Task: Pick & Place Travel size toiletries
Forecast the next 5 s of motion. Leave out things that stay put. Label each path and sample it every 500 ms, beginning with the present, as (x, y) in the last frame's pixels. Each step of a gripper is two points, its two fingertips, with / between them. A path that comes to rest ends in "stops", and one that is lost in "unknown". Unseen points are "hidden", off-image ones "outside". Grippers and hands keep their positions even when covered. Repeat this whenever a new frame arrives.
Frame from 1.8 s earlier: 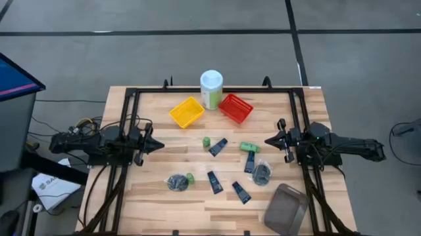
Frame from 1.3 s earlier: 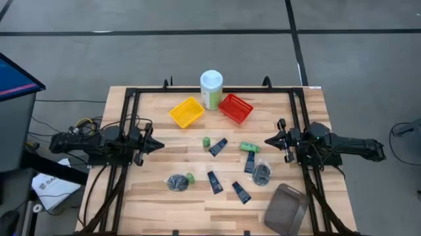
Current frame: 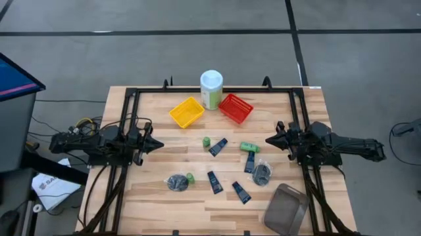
long green bottle: (250, 147) (250, 147) (250, 147) (250, 148) (250, 148) (249, 148) (249, 148) (248, 143) (243, 123) (238, 102) (236, 101)
robot's right gripper: (266, 140)/(266, 140) (270, 127)/(270, 125) (260, 137)/(262, 131) (257, 148)/(260, 138) (257, 153)/(258, 144) (256, 154)/(257, 147) (257, 152)/(257, 148) (256, 150)/(256, 146) (243, 128)/(243, 124) (244, 106)/(246, 103) (242, 111)/(243, 108)

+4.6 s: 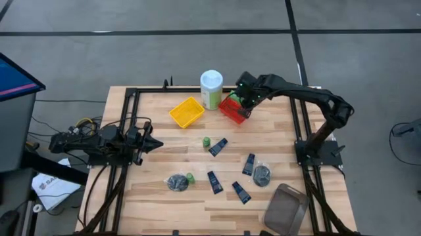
long green bottle: (237, 98) (235, 102) (234, 106) (232, 109) (232, 110) (232, 110) hidden hidden hidden hidden hidden
robot's right gripper: (243, 106)/(245, 103) (241, 112)/(243, 109) (240, 116)/(241, 113) (238, 115)/(240, 112) (237, 113)/(240, 107) (222, 110)/(223, 102) (210, 138)/(207, 126) (207, 143)/(204, 132) (206, 142)/(202, 132) (205, 143)/(202, 134) (206, 142)/(205, 137)

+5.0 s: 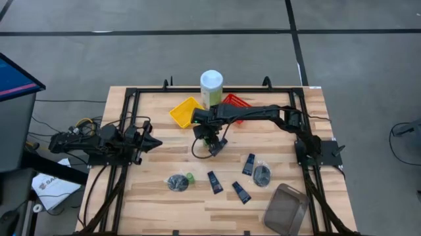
small green bottle: (207, 142) (210, 135) (224, 101) (230, 102) (235, 103) (238, 104) (239, 105) (239, 105) (239, 105) hidden hidden
robot's right gripper: (206, 142)/(205, 137) (207, 137)/(206, 134) (227, 100)/(228, 97) (240, 100)/(241, 97) (240, 102)/(240, 99) (239, 103)/(239, 100) (238, 103)/(239, 100) (238, 103)/(239, 100) (238, 102)/(239, 99) (242, 98)/(243, 95) (243, 106)/(244, 103)

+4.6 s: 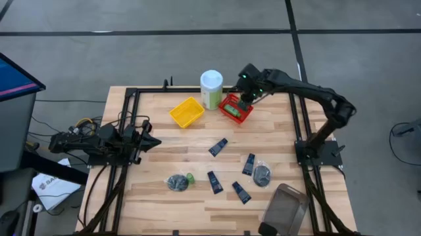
robot's right gripper: (242, 99)/(243, 96) (243, 106)/(244, 103) (242, 109)/(244, 104) (239, 105)/(243, 98) (225, 112)/(227, 102) (198, 152)/(193, 139) (186, 174)/(180, 163) (190, 187)/(183, 177) (190, 180)/(184, 170) (191, 181)/(184, 171) (189, 178)/(185, 173)

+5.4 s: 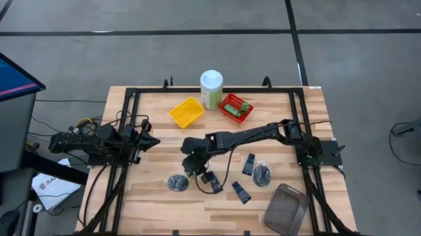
small green bottle: (189, 174) (216, 121) (242, 110) hidden hidden hidden hidden (242, 115) stops
robot's right gripper: (188, 174)/(185, 170) (213, 118)/(212, 115) (241, 105)/(244, 102) (239, 109)/(242, 106) (238, 111)/(240, 109) (236, 113)/(239, 110) (235, 114)/(240, 110) (236, 110)/(242, 104) (248, 130)/(250, 121) (256, 151)/(251, 143) (255, 159)/(248, 153)

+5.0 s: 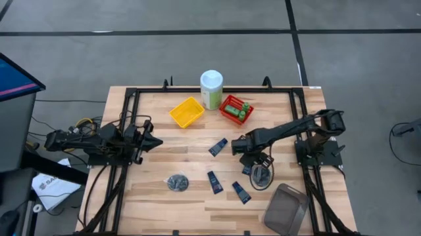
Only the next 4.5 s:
dark blue tube: (249, 165) (247, 166) (245, 167) (245, 167) (245, 167) (243, 167) (238, 165) (233, 155) (255, 164) (273, 189)
robot's right gripper: (255, 159)/(248, 153) (251, 158)/(247, 155) (252, 156)/(252, 155) (249, 157)/(241, 152) (250, 162)/(239, 158) (247, 163)/(239, 159) (246, 162)/(241, 158) (242, 154)/(240, 149) (264, 161)/(262, 156) (288, 192)/(285, 186)

